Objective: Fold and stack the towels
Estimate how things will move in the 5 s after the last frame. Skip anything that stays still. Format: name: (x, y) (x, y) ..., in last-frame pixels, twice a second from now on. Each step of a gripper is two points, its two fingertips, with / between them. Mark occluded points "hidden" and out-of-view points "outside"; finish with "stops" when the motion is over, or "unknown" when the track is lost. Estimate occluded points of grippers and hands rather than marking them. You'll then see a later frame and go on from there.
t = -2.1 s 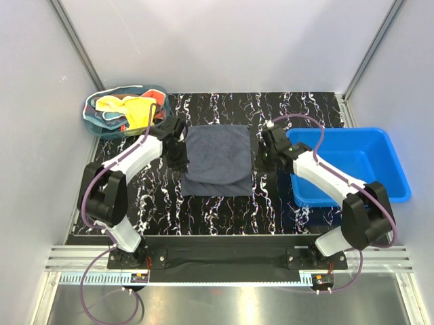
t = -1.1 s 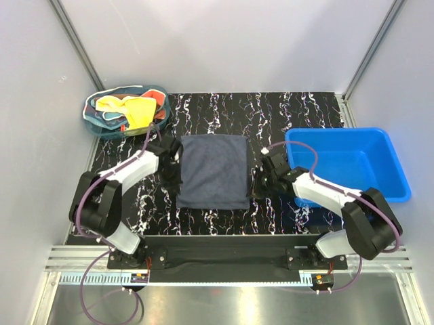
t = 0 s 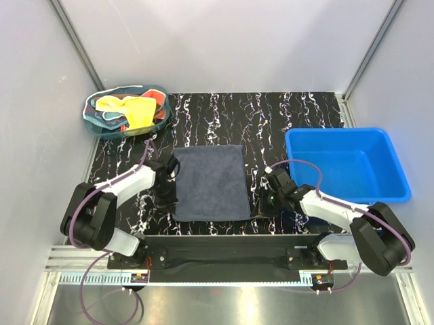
dark blue-grey towel: (211, 183) (210, 185) (210, 185) (211, 184) (214, 180) (218, 170) (224, 114) (227, 127) (222, 165) (222, 171) (222, 171)
robot's left gripper: (173, 213)/(174, 213) (170, 210)/(180, 208) (172, 213)/(181, 210) (182, 209)/(182, 209) (182, 196)/(182, 196) (186, 151)/(186, 151) (194, 88)/(194, 88) (197, 156)/(197, 156) (191, 195)/(191, 194) (184, 158)/(192, 155) (182, 135)/(192, 135)
robot's right gripper: (251, 216)/(251, 216) (249, 212)/(255, 213) (243, 211)/(250, 212) (248, 215)/(248, 215) (251, 198)/(251, 198) (255, 161)/(255, 161) (256, 85)/(256, 85) (261, 151)/(261, 151) (261, 190)/(261, 190) (253, 174)/(260, 175) (236, 144)/(245, 141)

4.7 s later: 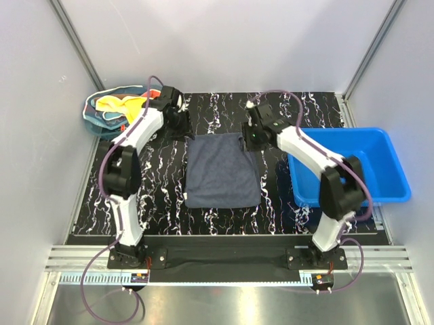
dark blue-grey towel: (222, 171) (222, 171) (222, 171) (222, 171) (222, 171) (222, 171) (225, 169) (225, 169) (225, 169) (225, 169) (224, 162)
robot's left gripper: (185, 141)/(193, 139) (183, 133)/(192, 134) (183, 136)/(191, 137) (183, 134)/(191, 135) (186, 137)/(192, 139) (190, 138)/(190, 138) (189, 135)/(192, 136) (188, 134)/(192, 135) (190, 133)/(193, 134) (188, 135)/(192, 136) (191, 128)/(191, 128)
robot's right gripper: (243, 151)/(251, 150) (237, 141)/(244, 136) (254, 133)/(259, 130) (251, 131)/(258, 127) (247, 132)/(254, 128) (251, 138)/(253, 136) (255, 135)/(260, 132) (253, 132)/(257, 129) (253, 133)/(256, 131) (255, 133)/(255, 133) (255, 128)/(255, 128)

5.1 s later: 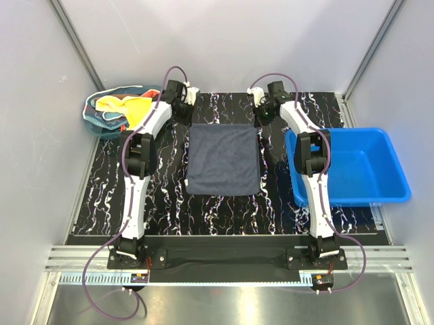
dark blue-grey towel: (223, 160) (224, 136) (226, 123) (226, 140) (222, 157) (223, 152) (222, 154) (222, 162) (222, 166) (223, 168) (223, 169)
robot's left gripper: (190, 125)/(190, 125) (187, 109)/(187, 109) (184, 86)/(184, 86) (182, 110)/(182, 110) (185, 120)/(185, 120) (189, 121)/(189, 121) (185, 121)/(185, 121) (185, 140)/(185, 140) (183, 156)/(183, 156) (184, 173)/(184, 173) (182, 165)/(187, 167)
robot's right gripper: (256, 126)/(256, 126) (260, 109)/(260, 109) (270, 92)/(270, 92) (279, 116)/(279, 116) (259, 120)/(259, 120) (258, 119)/(258, 119) (262, 127)/(262, 127) (261, 143)/(261, 143) (261, 158)/(261, 158) (260, 169)/(260, 169) (256, 167)/(259, 166)

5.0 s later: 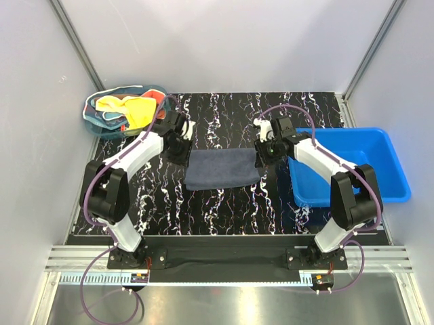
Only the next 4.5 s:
dark blue-grey towel: (223, 169) (222, 169) (221, 169) (220, 169) (220, 169) (217, 168) (208, 166) (208, 166) (212, 172) (236, 180)
robot's left gripper: (183, 165)/(188, 166) (185, 181)/(190, 181) (187, 150)/(194, 148) (180, 149)/(185, 147) (180, 155)/(188, 153) (187, 163)/(187, 163) (177, 162)/(177, 162) (177, 162)/(177, 162) (168, 166)/(175, 165) (165, 150)/(174, 149)
robot's right gripper: (256, 166)/(259, 165) (258, 176)/(259, 176) (253, 170)/(254, 170) (254, 181)/(256, 181) (245, 160)/(259, 159) (245, 162)/(259, 162) (238, 166)/(251, 167) (234, 163)/(242, 164) (243, 172)/(243, 172) (267, 171)/(267, 171)

